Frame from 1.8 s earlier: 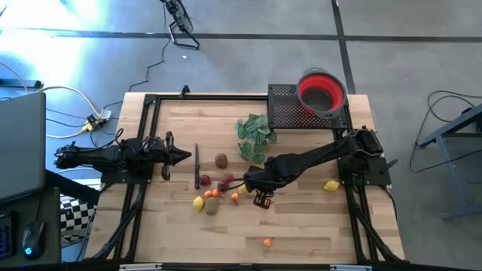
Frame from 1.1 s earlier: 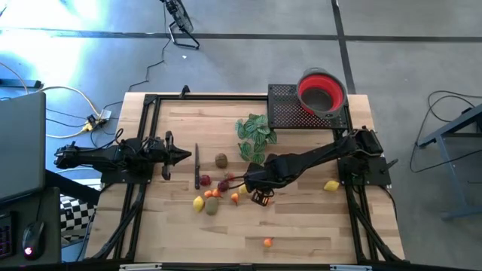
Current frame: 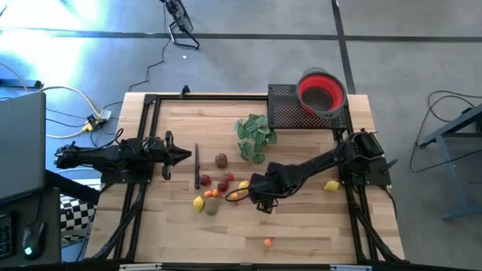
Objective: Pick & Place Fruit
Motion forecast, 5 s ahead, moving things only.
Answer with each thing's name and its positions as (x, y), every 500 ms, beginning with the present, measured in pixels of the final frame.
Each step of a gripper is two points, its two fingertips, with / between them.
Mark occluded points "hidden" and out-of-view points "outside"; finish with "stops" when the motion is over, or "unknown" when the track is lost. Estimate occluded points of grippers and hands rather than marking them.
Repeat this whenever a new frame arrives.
red strawberry: hidden hidden hidden hidden hidden (257, 181) (259, 169) (270, 143) (284, 115) (297, 86) (305, 76)
robot's right gripper: (262, 194)/(265, 185) (261, 195)/(264, 186) (261, 193)/(262, 188) (261, 191)/(261, 191) (262, 191)/(262, 191) (261, 182)/(261, 182) (263, 168)/(263, 168) (271, 145)/(271, 145) (281, 119)/(281, 119) (301, 86)/(302, 86) (309, 75)/(309, 75)

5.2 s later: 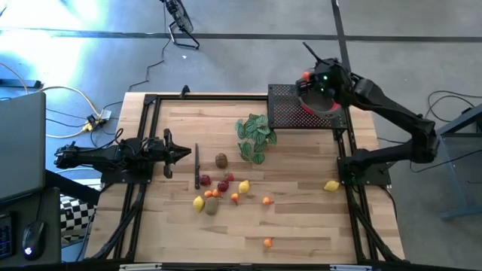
red strawberry: (307, 75) (305, 83) hidden hidden hidden hidden hidden (328, 102) hidden hidden hidden
robot's right gripper: (309, 76)/(309, 76) (313, 86)/(313, 86) (312, 96)/(312, 96) (311, 98)/(311, 98) (311, 98)/(311, 98) (309, 98)/(314, 96) (313, 90)/(318, 88) (307, 92)/(312, 90) (294, 119)/(297, 115) (291, 143)/(294, 139) (286, 161)/(288, 157)

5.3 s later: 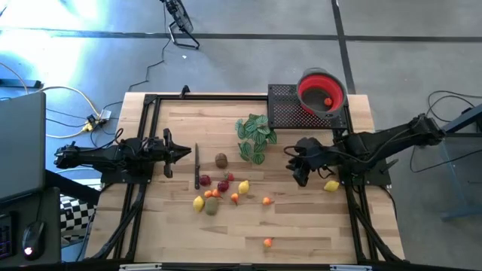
robot's right gripper: (286, 167)/(288, 163) (286, 168)/(289, 164) (282, 162)/(284, 159) (274, 169)/(277, 165) stops

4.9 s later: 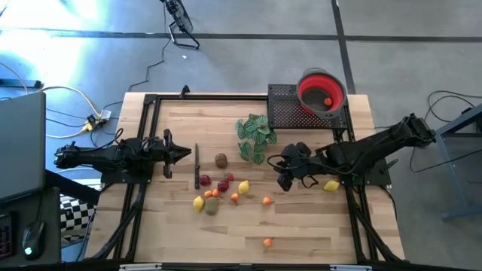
robot's right gripper: (274, 169)/(277, 165) (269, 174)/(271, 169) (268, 185)/(271, 172) (267, 191)/(268, 179) (266, 193)/(268, 180) (266, 193)/(268, 180) (266, 193)/(268, 180) (266, 193)/(268, 180) (267, 203)/(268, 191) (265, 207)/(266, 195) (266, 209)/(267, 197)

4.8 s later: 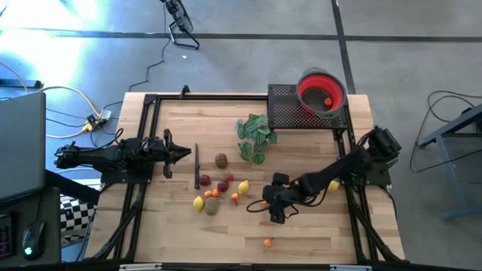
orange cherry: (267, 200) hidden hidden hidden hidden hidden hidden hidden hidden (271, 171) (273, 156)
robot's right gripper: (266, 208)/(267, 196) (265, 208)/(267, 196) (265, 206)/(266, 197) (265, 205)/(266, 199) (265, 205)/(266, 199) (265, 205)/(266, 199) (266, 207)/(266, 200) (267, 202)/(268, 195) (267, 191)/(268, 184) (270, 175)/(272, 169) (272, 159)/(276, 152)

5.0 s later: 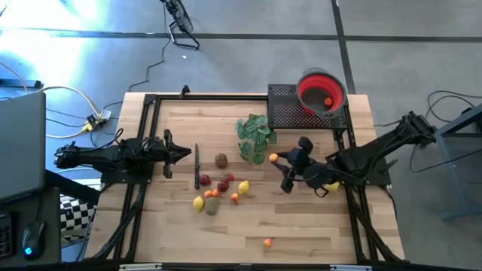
orange cherry: (273, 157) (275, 133) (288, 104) (300, 74) (306, 78) (312, 81) hidden hidden hidden hidden (316, 91)
robot's right gripper: (272, 160)/(275, 154) (273, 135)/(278, 130) (292, 93)/(300, 91) (296, 75)/(303, 73) (306, 71)/(313, 70) (309, 83)/(315, 83) (308, 89)/(314, 89) (306, 88)/(316, 87) (309, 79)/(317, 77) (302, 86)/(306, 84) (288, 102)/(289, 101)

